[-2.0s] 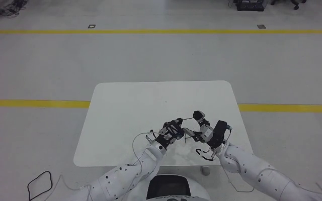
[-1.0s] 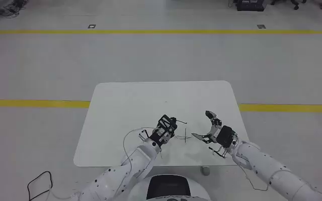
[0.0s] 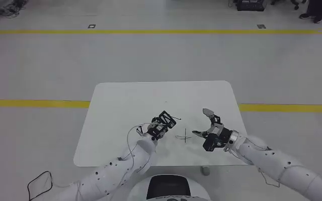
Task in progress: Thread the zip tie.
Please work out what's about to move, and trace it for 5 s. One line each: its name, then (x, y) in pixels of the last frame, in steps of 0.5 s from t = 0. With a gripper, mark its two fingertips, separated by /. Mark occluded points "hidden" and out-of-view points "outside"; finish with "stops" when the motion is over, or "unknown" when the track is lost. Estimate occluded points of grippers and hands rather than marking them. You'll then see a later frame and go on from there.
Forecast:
black zip tie: (172, 117) (174, 119) (177, 122) (178, 124) (179, 125) (179, 125) (179, 125) (179, 126) (179, 126) (181, 127) (185, 125)
robot's left gripper: (166, 115)/(166, 115) (167, 116)/(168, 116) (169, 118)/(169, 119) (169, 121)/(169, 121) (169, 122)/(169, 123) (169, 122)/(169, 123) (169, 122)/(170, 122) (169, 122)/(170, 123) (165, 112)/(174, 125) (159, 108)/(175, 131) (159, 109)/(175, 131)
robot's right gripper: (192, 133)/(205, 108) (188, 128)/(194, 110) (185, 125)/(187, 117) (183, 128)/(184, 120) (182, 129)/(183, 122) (181, 129)/(182, 124) (182, 129)/(182, 125) (182, 128)/(182, 127) (183, 131)/(183, 131) (187, 130)/(187, 130) (190, 128)/(190, 128)

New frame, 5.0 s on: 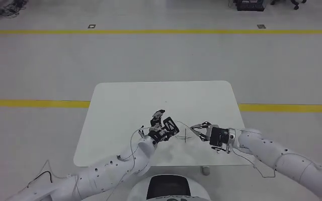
robot's left gripper: (159, 109)/(175, 131) (159, 109)/(175, 131) (159, 109)/(175, 131) (159, 109)/(175, 131) (159, 109)/(175, 131) (159, 109)/(175, 131) (159, 109)/(175, 131) (159, 109)/(175, 131) (159, 109)/(175, 131) (159, 109)/(175, 131) (148, 101)/(163, 125)

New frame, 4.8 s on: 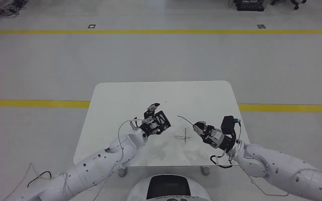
black zip tie: (187, 121) (187, 121) (183, 121) (179, 122) (175, 124) (176, 125) (182, 129) (187, 132) (186, 133) (184, 134) (182, 134)
robot's left gripper: (154, 102)/(169, 126) (140, 105)/(155, 131) (140, 105)/(154, 131) (140, 105)/(154, 131) (140, 105)/(154, 131) (140, 105)/(154, 131) (140, 105)/(154, 131) (140, 105)/(154, 131) (155, 106)/(165, 134) (155, 104)/(162, 130) (158, 104)/(164, 131)
robot's right gripper: (193, 125)/(193, 125) (193, 125)/(193, 125) (188, 124)/(188, 124) (181, 124)/(181, 124) (180, 124)/(180, 124) (180, 126)/(180, 126) (193, 128)/(193, 128) (197, 130)/(196, 130) (194, 131)/(194, 131) (193, 129)/(192, 129) (190, 131)/(190, 131)

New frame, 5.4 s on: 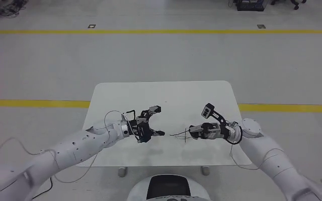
robot's left gripper: (159, 106)/(163, 134) (161, 105)/(165, 134) (159, 106)/(168, 136) (163, 117)/(177, 131) (169, 123)/(181, 128) (171, 130)/(182, 131) (173, 129)/(182, 126) (175, 131)/(184, 127) (177, 135)/(184, 126) (177, 136)/(184, 124) (177, 136)/(182, 123)

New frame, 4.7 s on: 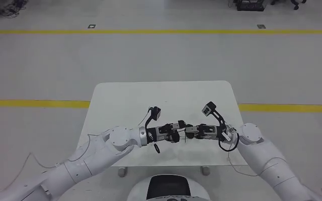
robot's left gripper: (178, 136)/(184, 124) (177, 135)/(181, 121) (179, 137)/(183, 123) (184, 134)/(187, 129) (186, 132)/(186, 131) stops
robot's right gripper: (184, 130)/(184, 130) (186, 130)/(186, 130) (185, 131)/(185, 131) (186, 130)/(185, 130) (186, 131)/(186, 131) (186, 131)/(186, 132) (186, 131)/(186, 131) (186, 132)/(186, 132) (192, 126)/(187, 135) (197, 125)/(189, 137) (190, 130)/(189, 133)

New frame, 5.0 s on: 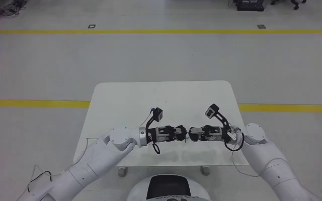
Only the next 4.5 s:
robot's right gripper: (190, 130)/(189, 133) (189, 132)/(188, 133) (189, 132)/(189, 133) (188, 133)/(188, 133) (187, 133)/(187, 133) (187, 133)/(187, 133) (200, 125)/(192, 135) (204, 122)/(194, 137) (196, 117)/(195, 127) (195, 118)/(198, 122)

